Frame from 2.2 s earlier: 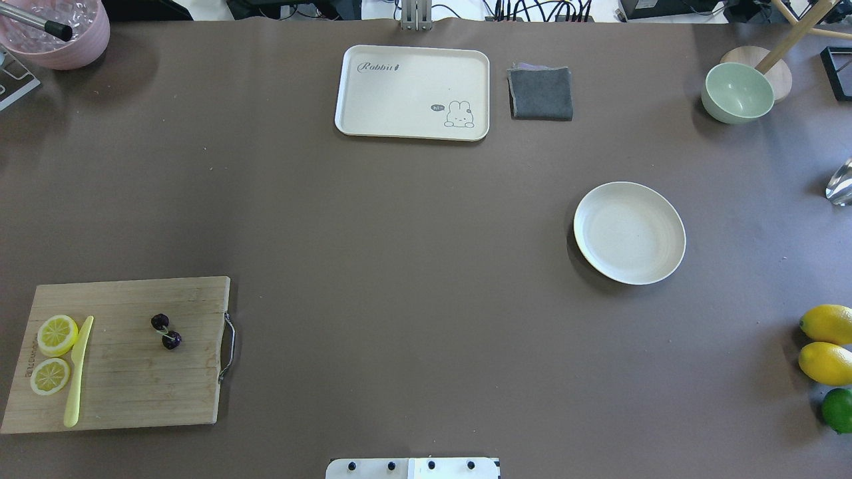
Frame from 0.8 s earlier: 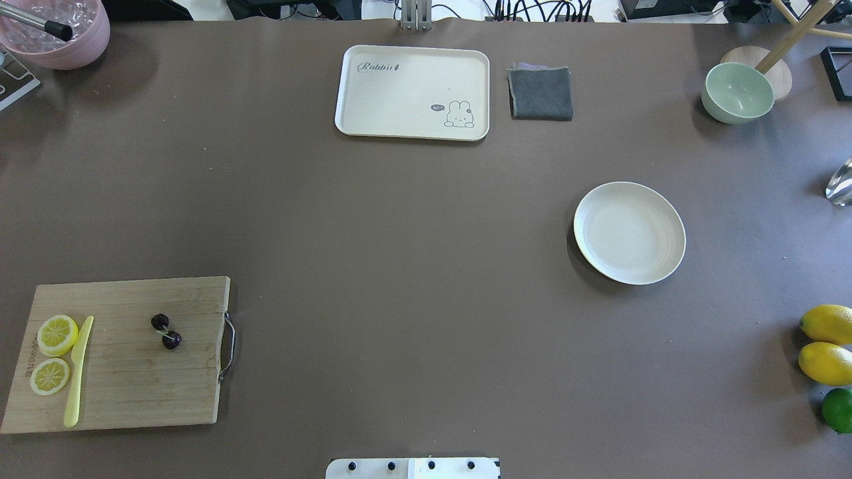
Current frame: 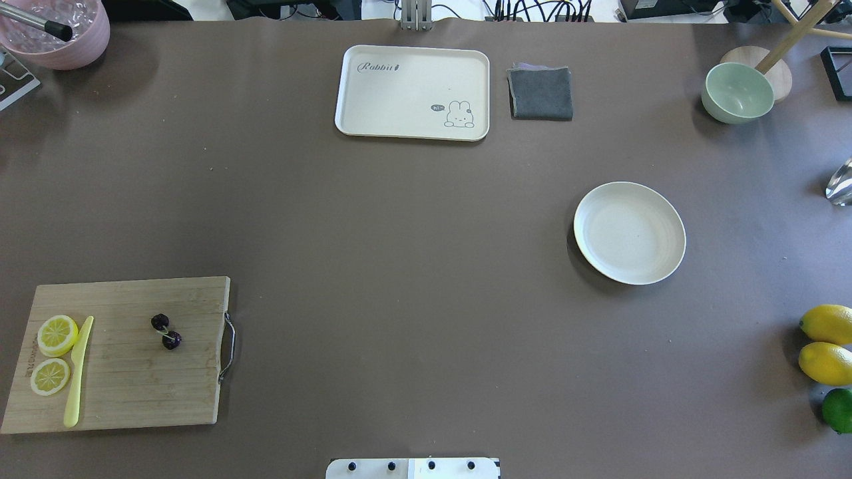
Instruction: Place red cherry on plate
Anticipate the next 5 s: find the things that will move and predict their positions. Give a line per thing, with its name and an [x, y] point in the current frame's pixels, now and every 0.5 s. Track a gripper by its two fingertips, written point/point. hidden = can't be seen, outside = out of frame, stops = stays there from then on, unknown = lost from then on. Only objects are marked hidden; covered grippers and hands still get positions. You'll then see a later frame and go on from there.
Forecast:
round white plate: [630, 233] [630, 233] [630, 233] [630, 233] [627, 233] [590, 221] [525, 205] [484, 220] [442, 235] [414, 245] [414, 245]
robot's left gripper: outside outside outside outside outside outside outside outside outside/[1, 134] [119, 222]/[169, 223] [162, 308]/[211, 312]
robot's right gripper: outside [758, 166]/[811, 164] [704, 186]/[751, 188] [675, 220]/[702, 223] [675, 237]/[686, 239] [652, 226]/[654, 226] [547, 219]/[549, 219] [465, 252]/[471, 255] [492, 180]/[535, 200] [644, 123]/[695, 138] [718, 131]/[770, 139]

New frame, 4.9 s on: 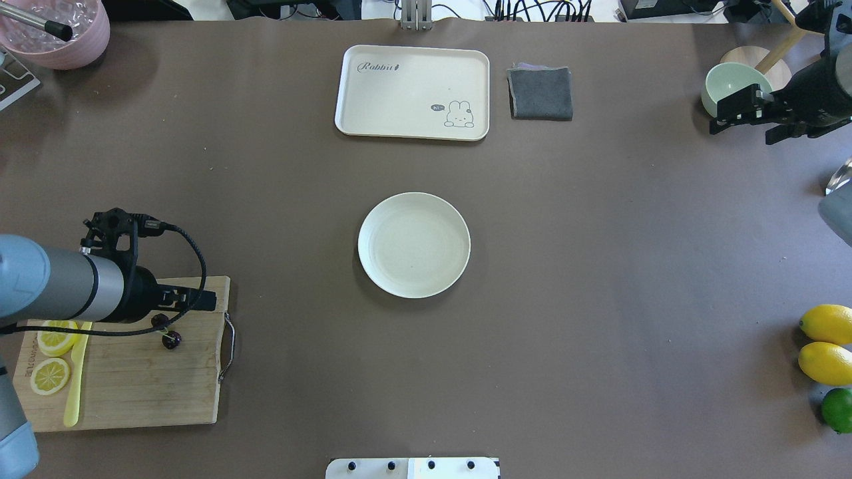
pair of dark red cherries: [166, 331] [166, 331] [171, 327] [193, 318] [273, 293] [361, 267] [394, 265] stops
robot's left gripper: [164, 295]/[215, 298] [153, 329]/[196, 334] [179, 340]/[184, 341] [202, 328]/[202, 328] [278, 303]/[278, 303] [373, 275]/[373, 275] [386, 258]/[409, 256] [285, 209]/[336, 207] [83, 111]/[145, 131] outside outside
robot's right gripper: [710, 129]/[762, 138] [725, 134]/[778, 142] [727, 136]/[780, 144] [728, 136]/[780, 144] [733, 140]/[785, 149] [746, 145]/[799, 155] [749, 146]/[803, 156] [774, 178]/[827, 189] outside outside outside

